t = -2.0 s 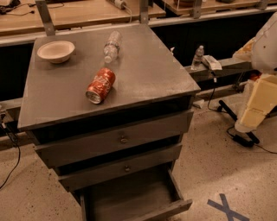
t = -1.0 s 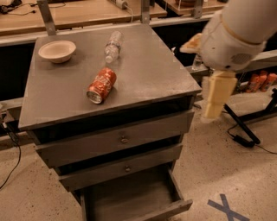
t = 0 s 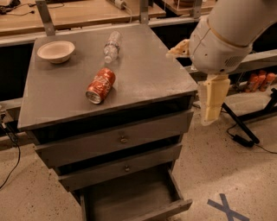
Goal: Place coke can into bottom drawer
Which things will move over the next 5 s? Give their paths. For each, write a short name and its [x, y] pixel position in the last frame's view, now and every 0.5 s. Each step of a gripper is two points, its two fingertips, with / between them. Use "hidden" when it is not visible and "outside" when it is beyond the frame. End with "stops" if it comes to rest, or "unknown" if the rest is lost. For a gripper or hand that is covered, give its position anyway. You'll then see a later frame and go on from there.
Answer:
red coke can: [100, 85] [100, 85] [100, 85] [100, 85] [100, 85] [100, 85] [100, 85] [101, 85] [103, 85] [105, 84] [106, 85]
robot gripper with yellow fingers: [167, 55]/[206, 125] [127, 73]/[180, 126] [92, 94]/[156, 128] [68, 101]/[136, 122] [55, 102]/[125, 117] [64, 97]/[130, 109] [74, 92]/[135, 101] [78, 84]/[131, 91] [90, 86]/[122, 93] [94, 87]/[120, 91] [95, 87]/[120, 91]

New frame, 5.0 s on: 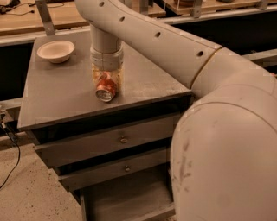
red coke can: [106, 85] [119, 91] [132, 103] [155, 129] [163, 144] [163, 155] [163, 166] [153, 174] [144, 183] [147, 183] [155, 188]
robot gripper with yellow fingers: [95, 87]/[120, 91] [107, 91]/[131, 99] [119, 99]/[142, 114] [144, 123]/[164, 143] [154, 138]/[171, 159] [155, 149]/[169, 169] [156, 160]/[168, 179] [148, 167]/[155, 187] [139, 175]/[142, 195] [142, 175]/[145, 196] [151, 180]/[152, 200]

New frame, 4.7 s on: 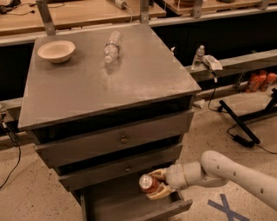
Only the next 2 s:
red coke can: [150, 184] [157, 190] [157, 193] [153, 193] [150, 194]
robot gripper with yellow fingers: [145, 176]/[148, 197] [154, 182]/[154, 202] [154, 185]/[154, 204] [151, 187]/[150, 204] [147, 188]/[146, 204]

